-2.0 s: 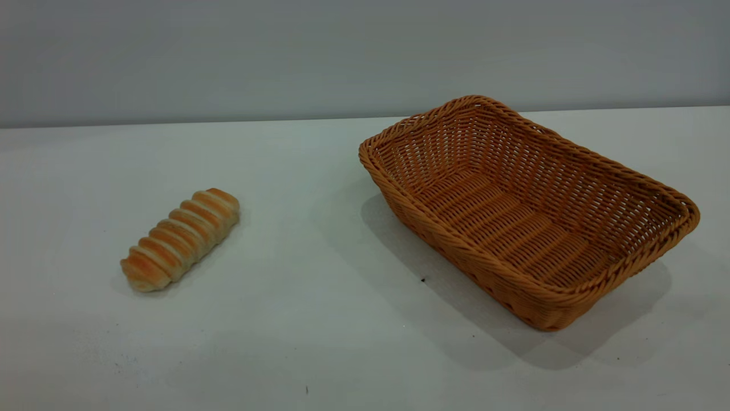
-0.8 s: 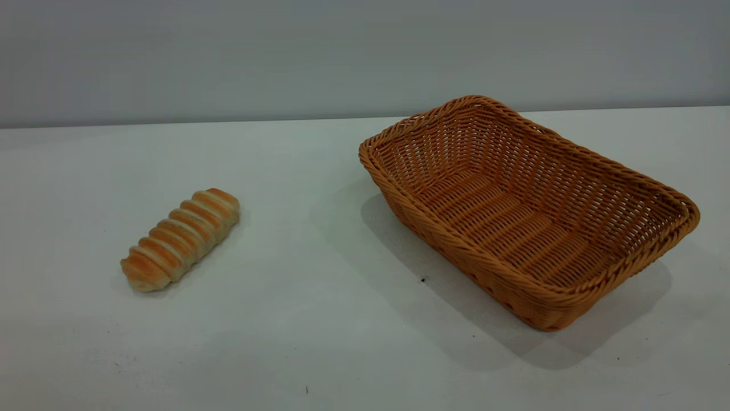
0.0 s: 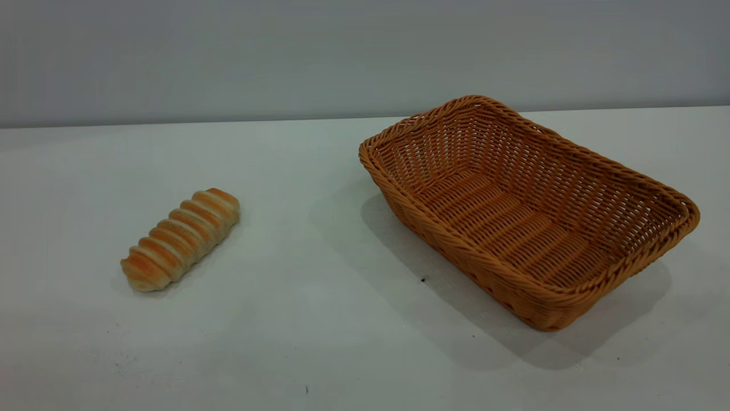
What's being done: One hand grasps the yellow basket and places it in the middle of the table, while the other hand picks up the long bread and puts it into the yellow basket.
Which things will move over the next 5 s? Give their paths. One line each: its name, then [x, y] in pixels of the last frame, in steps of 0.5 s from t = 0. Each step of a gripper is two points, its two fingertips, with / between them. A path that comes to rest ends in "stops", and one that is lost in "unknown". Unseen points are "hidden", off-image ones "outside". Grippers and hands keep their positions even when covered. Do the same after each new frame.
woven wicker basket: [526, 211] [526, 211] [526, 211] [526, 211] [526, 211] [526, 211] [526, 211] [526, 211] [498, 216] [450, 197] [391, 218]
robot's right gripper: outside outside outside outside outside outside [694, 247]/outside [651, 228]/[704, 263] [627, 259]/[647, 273] [593, 200]/[600, 205] [516, 202]/[524, 205]

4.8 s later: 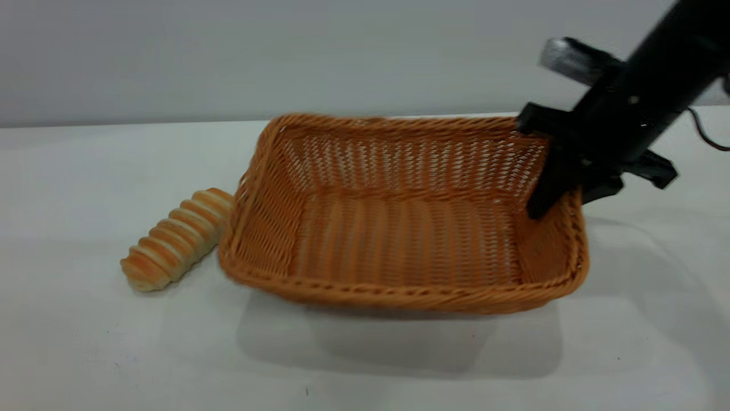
woven wicker basket: [407, 213] [369, 224] [371, 234] stops
long ridged bread: [180, 240] [180, 240] [180, 240] [180, 240] [180, 240] [180, 240] [165, 209] [141, 162] [128, 125] [248, 202] [297, 242]
robot's left gripper: outside outside outside outside outside [63, 202]/[100, 202] [124, 238]/[155, 244] [160, 243]/[164, 244] [90, 102]/[95, 102] [240, 155]/[252, 158] [170, 106]/[215, 118]
robot's right gripper: [545, 199]/[552, 202] [497, 196]/[515, 202] [564, 163]/[610, 180] [684, 121]/outside outside outside outside outside outside outside outside

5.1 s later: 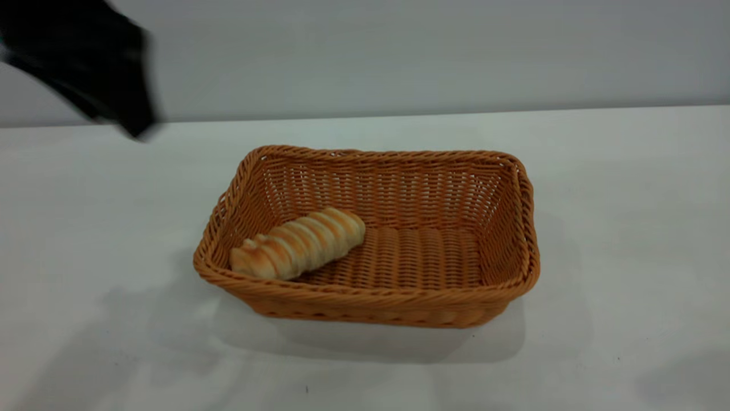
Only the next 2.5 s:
robot's left gripper: [127, 89]/[172, 102] outside outside outside outside outside

